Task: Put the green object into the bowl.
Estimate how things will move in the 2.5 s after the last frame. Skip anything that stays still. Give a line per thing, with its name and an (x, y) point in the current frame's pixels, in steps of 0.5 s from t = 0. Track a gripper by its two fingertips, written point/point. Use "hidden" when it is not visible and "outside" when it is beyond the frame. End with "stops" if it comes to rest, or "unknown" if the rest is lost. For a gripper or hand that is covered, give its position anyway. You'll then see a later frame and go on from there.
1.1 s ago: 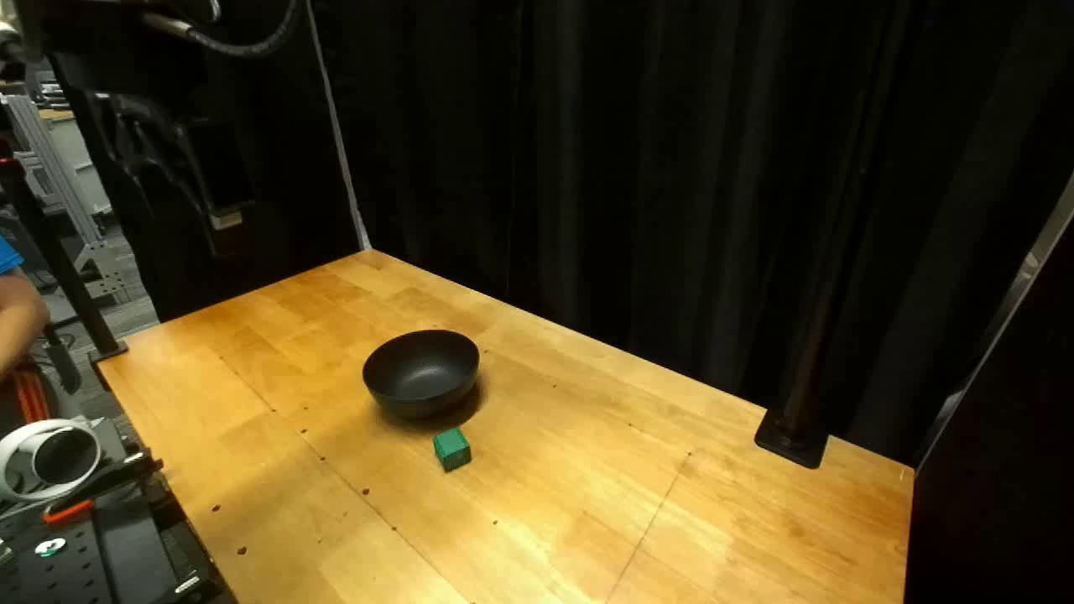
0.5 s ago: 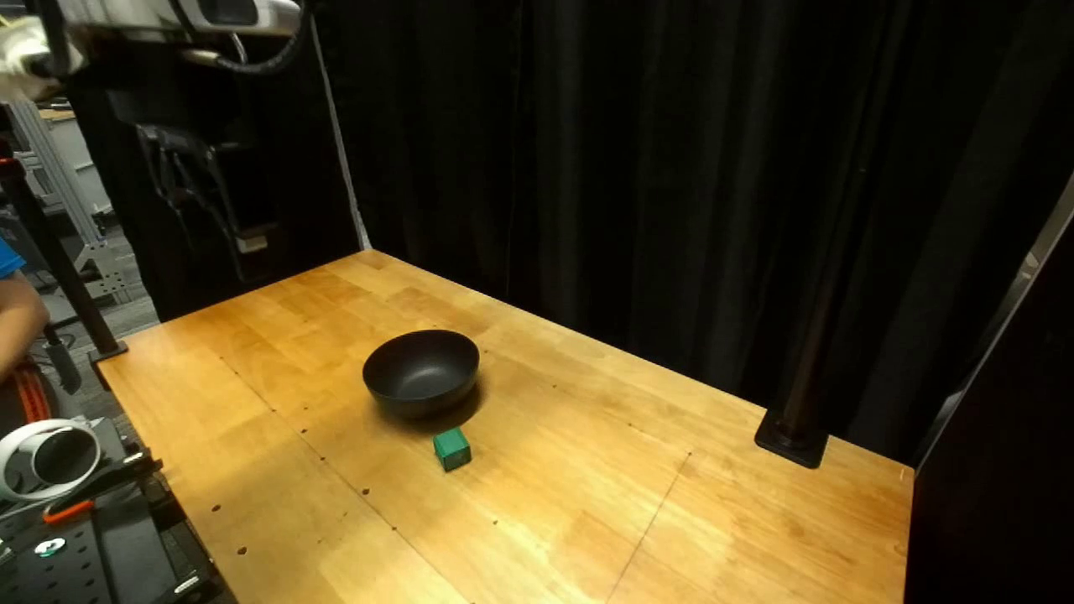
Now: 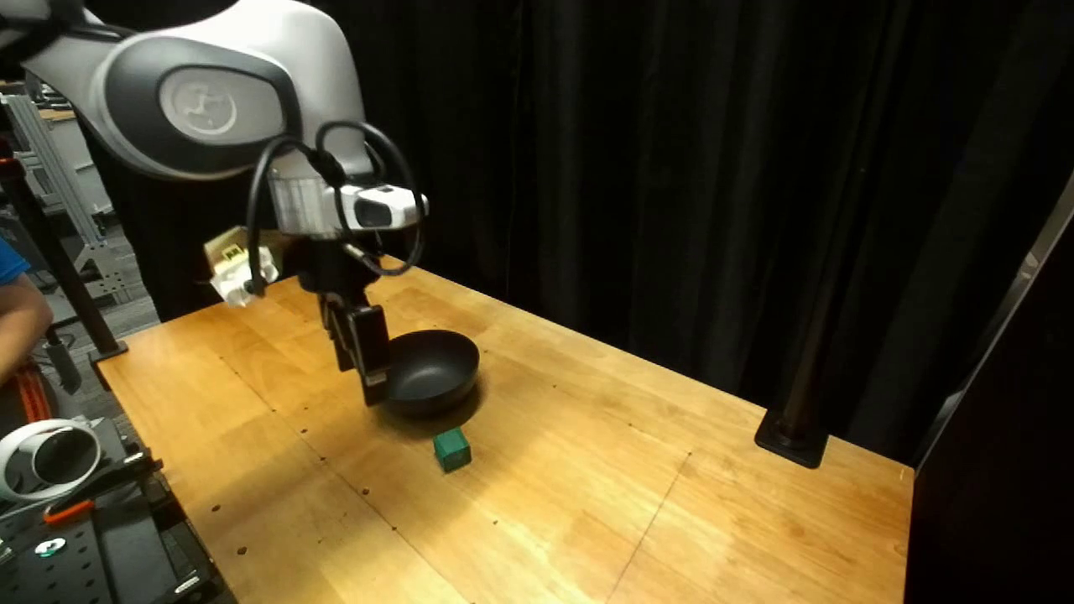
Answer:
green block: (451, 450) (451, 450) (451, 450) (451, 450) (459, 442) (432, 361)
gripper: (376, 401)/(350, 371) (440, 450)/(423, 409) (448, 476)/(439, 427) (448, 478)/(443, 440) (456, 467)/(451, 441) (439, 367)/(432, 343)

